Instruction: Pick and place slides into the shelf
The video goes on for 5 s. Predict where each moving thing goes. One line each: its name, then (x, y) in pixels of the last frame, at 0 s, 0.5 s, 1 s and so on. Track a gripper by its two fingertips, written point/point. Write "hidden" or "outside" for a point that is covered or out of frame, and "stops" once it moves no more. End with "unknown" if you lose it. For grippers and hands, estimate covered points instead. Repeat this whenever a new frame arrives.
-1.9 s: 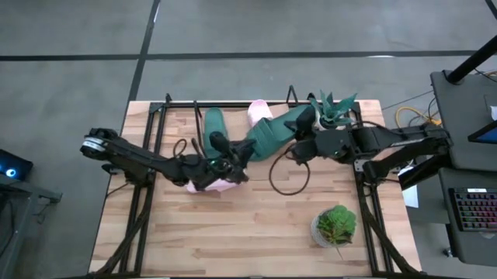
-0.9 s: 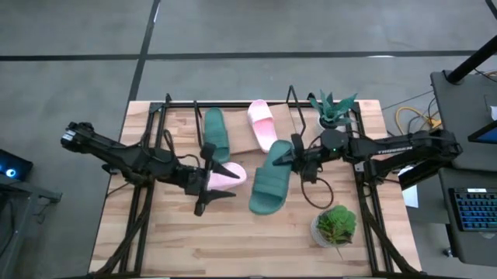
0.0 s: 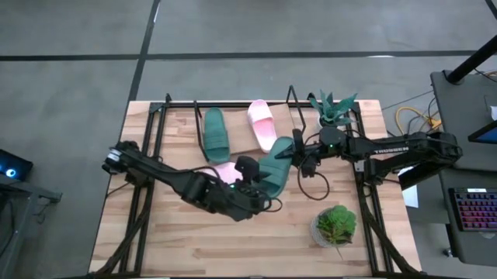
green slide sandal: (274, 170) (274, 171) (274, 170) (275, 154) (276, 148) (267, 149) (256, 135) (251, 125) (246, 132) (242, 136) (241, 134)
robot's left gripper: (269, 173)/(268, 185) (270, 167)/(269, 178) (270, 164)/(270, 168) (264, 151)/(264, 151) (262, 143)/(262, 143) (258, 141)/(258, 141) (240, 126)/(240, 126) (246, 126)/(246, 126) (237, 133)/(237, 133) stops
robot's right gripper: (276, 161)/(275, 159) (276, 163)/(275, 161) (276, 163)/(275, 161) (276, 146)/(277, 135) (283, 143)/(285, 131) (281, 145)/(282, 133) (284, 136)/(287, 125) stops

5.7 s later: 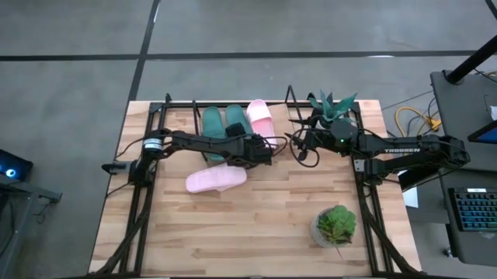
pink slide sandal: (216, 178) (216, 178) (216, 178) (216, 178) (217, 178) (229, 174) (260, 164) (273, 148) (262, 99) (258, 99) (256, 101)
robot's left gripper: (242, 135)/(246, 143) (242, 143)/(246, 155) (229, 155)/(234, 169) (227, 161)/(232, 174) (226, 161)/(231, 175) (226, 161)/(231, 174) (242, 161)/(244, 172) (253, 157)/(254, 164) (256, 149)/(259, 160) (256, 122)/(262, 135) (260, 113)/(267, 126)
robot's right gripper: (284, 133)/(288, 121) (282, 155)/(281, 144) (270, 178)/(267, 169) (249, 182)/(245, 175) (239, 176)/(236, 170) (248, 167)/(247, 166) (283, 139)/(283, 137) (287, 123)/(288, 122) (292, 98)/(292, 97) (288, 93)/(288, 92) (285, 98)/(285, 97)

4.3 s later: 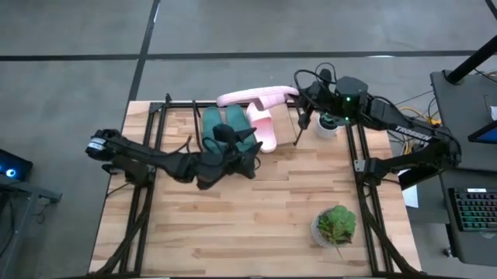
pink slide sandal: (259, 97) (256, 102) (255, 99) (247, 101) (238, 108) (241, 115) (244, 117) (246, 121) (251, 121) (267, 109) (282, 117)
robot's left gripper: (255, 128)/(261, 141) (256, 114)/(263, 127) (263, 110)/(268, 120) (261, 113)/(261, 113) (241, 110)/(241, 110) (243, 119)/(243, 119) (246, 126)/(246, 126) (248, 133)/(248, 133) (248, 137)/(248, 141) (243, 135)/(241, 156) (235, 153)/(232, 174)
robot's right gripper: (288, 93)/(289, 92) (285, 98)/(286, 97) (284, 100)/(285, 99) (285, 106)/(287, 97) (284, 134)/(284, 125) (276, 139)/(273, 138) (271, 133)/(266, 136) (266, 136)/(263, 136) (267, 133)/(267, 132) (290, 113)/(290, 112) (307, 120)/(307, 119)

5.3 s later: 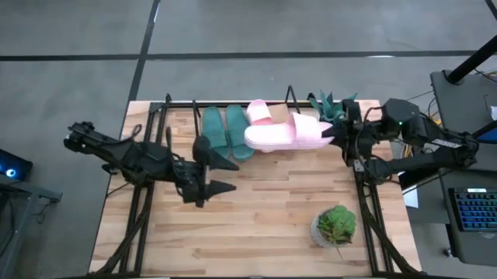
pink slide sandal: (289, 133) (292, 146) (291, 150) (287, 147) (270, 123) (256, 103) (261, 101) stops
robot's left gripper: (238, 168)/(236, 186) (256, 159)/(257, 173) (259, 154)/(262, 168) (264, 154)/(265, 157) (253, 137)/(253, 139) (238, 118)/(239, 120) (250, 114)/(250, 116) (250, 111)/(250, 113) stops
robot's right gripper: (317, 141)/(317, 140) (317, 149)/(317, 148) (318, 154)/(318, 153) (316, 153)/(316, 151) (311, 121)/(313, 115) (310, 109)/(314, 97) (285, 108)/(288, 96) (268, 99)/(271, 87) (271, 90)/(273, 79) (272, 86)/(273, 80) (272, 84)/(272, 84)

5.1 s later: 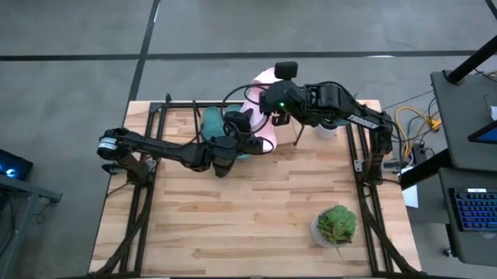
pink slide sandal: (262, 101) (263, 100) (263, 101) (266, 101) (271, 100) (272, 96) (274, 89) (272, 83) (259, 103) (249, 127) (248, 151)
robot's left gripper: (251, 110)/(251, 112) (251, 111)/(251, 112) (252, 114)/(252, 115) (253, 111)/(253, 113) (261, 114)/(261, 115) (261, 111)/(262, 115) (263, 117)/(266, 127) (255, 152)/(254, 165) (234, 163)/(231, 177) (228, 163)/(225, 177) (225, 162)/(222, 176)
robot's right gripper: (272, 84)/(272, 84) (271, 88)/(272, 81) (272, 87)/(273, 76) (272, 87)/(273, 78) (277, 84)/(278, 77) (279, 78)/(279, 78) (283, 71)/(283, 71) (277, 67)/(277, 67) (256, 74)/(256, 74) (241, 120)/(241, 120) (247, 136)/(247, 136)

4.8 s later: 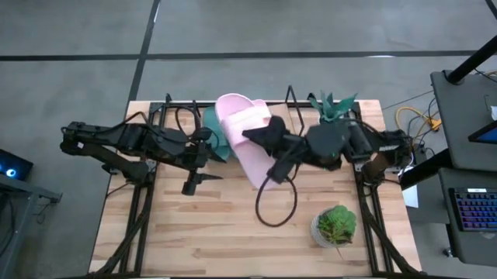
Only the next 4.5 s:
pink slide sandal: (248, 140) (245, 163) (240, 178) (245, 177) (258, 155) (271, 133) (283, 119) (289, 120) stops
robot's left gripper: (226, 163)/(223, 176) (219, 157)/(217, 170) (211, 155)/(210, 168) (210, 154)/(209, 166) (212, 153)/(212, 165) (213, 152)/(213, 164) (214, 153)/(214, 165) stops
robot's right gripper: (245, 132)/(245, 132) (244, 150)/(244, 150) (235, 164)/(235, 164) (244, 168)/(244, 168) (270, 123)/(270, 123) (274, 112)/(274, 112) (273, 109)/(273, 109) (281, 112)/(281, 112) (282, 117)/(282, 117) (283, 118)/(283, 117)

